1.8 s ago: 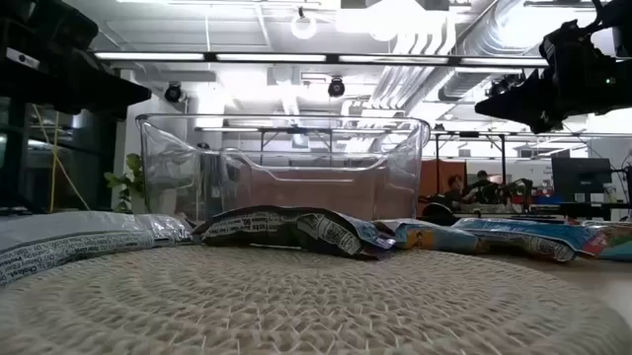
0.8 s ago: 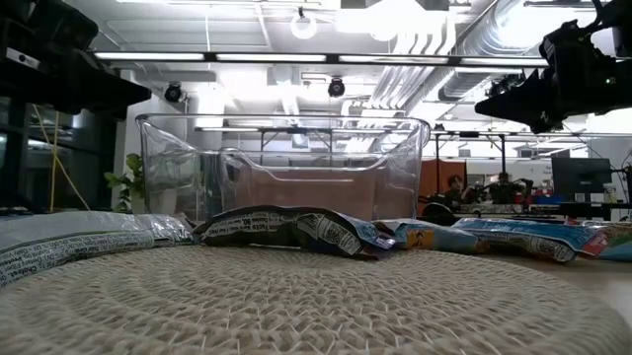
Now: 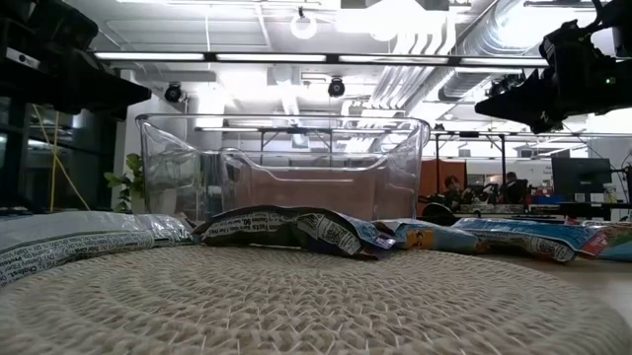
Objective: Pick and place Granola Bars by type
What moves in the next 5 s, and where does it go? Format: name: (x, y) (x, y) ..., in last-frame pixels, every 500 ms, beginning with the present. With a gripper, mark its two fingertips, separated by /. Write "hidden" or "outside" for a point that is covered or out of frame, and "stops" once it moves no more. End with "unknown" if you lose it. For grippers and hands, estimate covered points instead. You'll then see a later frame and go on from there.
robot's right gripper: (475, 110)/(475, 110) (475, 110)/(475, 110) (475, 110)/(475, 110) (475, 110)/(475, 110) (474, 102)/(474, 102) (480, 46)/(480, 46) outside outside (552, 40)/(552, 41) (610, 97)/(609, 105) (615, 177)/(612, 183)

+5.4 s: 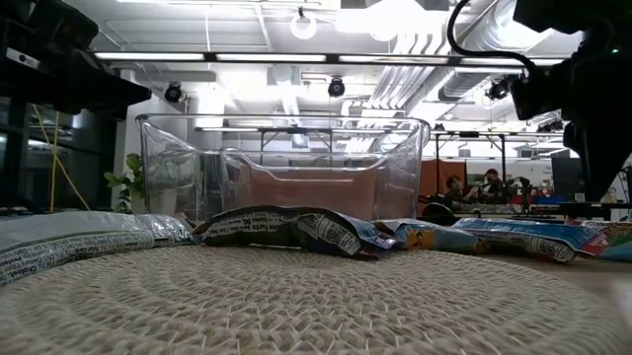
beige granola bar: hidden hidden hidden hidden hidden hidden (577, 166) (490, 73) hidden hidden hidden
robot's right gripper: (599, 193)/(595, 202) (590, 217)/(589, 218) (617, 257)/(613, 251) (612, 262)/(616, 255) (607, 257)/(612, 254) (597, 248)/(600, 247) (550, 187)/(555, 190) (445, 48)/(447, 58) outside outside outside

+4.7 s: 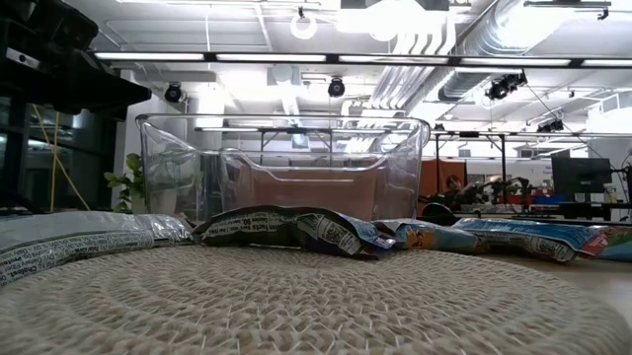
beige granola bar: hidden hidden (312, 45) (313, 100) hidden hidden hidden hidden hidden hidden hidden
robot's right gripper: outside outside (298, 33)/(302, 36) (298, 94)/(300, 96) (308, 150)/(310, 151) (321, 169)/(324, 170) (320, 168)/(325, 171) (295, 120)/(302, 126) (315, 27)/(321, 40) outside/(409, 20) (536, 57)/(551, 74)

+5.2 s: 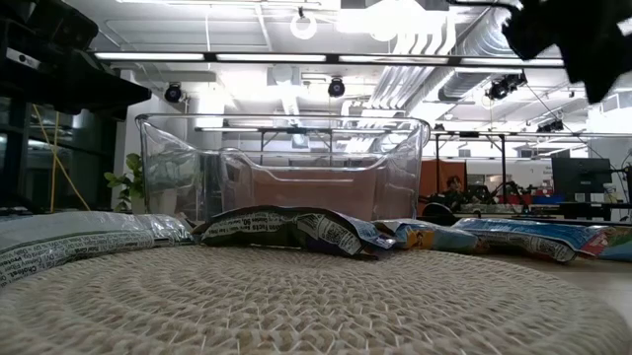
robot's right gripper: (581, 85)/(598, 102) outside outside outside outside outside outside outside outside outside (617, 173)/(623, 179)

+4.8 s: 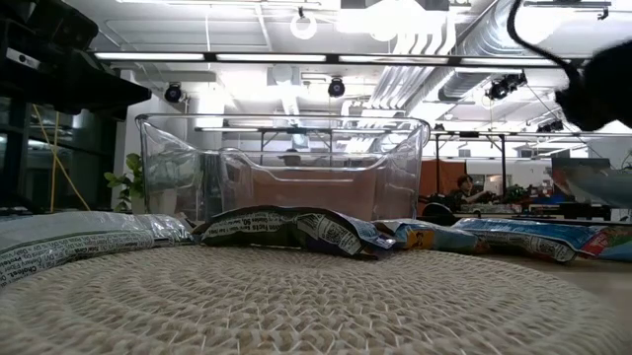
light blue and red granola bar: (604, 186) (517, 87) hidden hidden (325, 20) (298, 102) (321, 132) (331, 152) hidden hidden hidden
robot's right gripper: outside (516, 95)/(519, 105) outside outside (316, 31)/(320, 34) (295, 113)/(298, 116) (321, 145)/(324, 146) (334, 164)/(337, 166) (347, 181)/(350, 183) (340, 176)/(344, 180) (323, 156)/(332, 166)

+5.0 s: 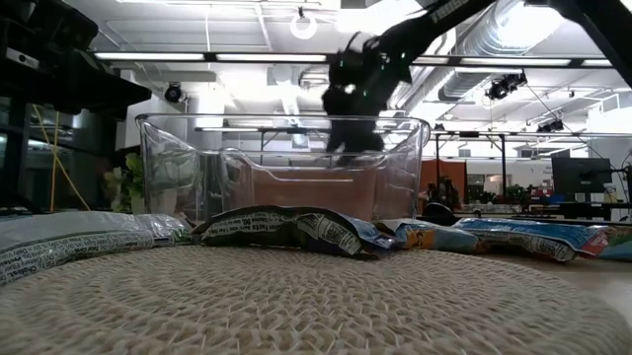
robot's right gripper: (323, 156)/(332, 166) (324, 55)/(330, 72) outside outside (485, 19)/(510, 40) (494, 131)/(518, 129) (497, 168)/(520, 160) (544, 213)/(564, 206) (546, 242)/(568, 235) (540, 268)/(566, 262) (558, 276)/(575, 272)

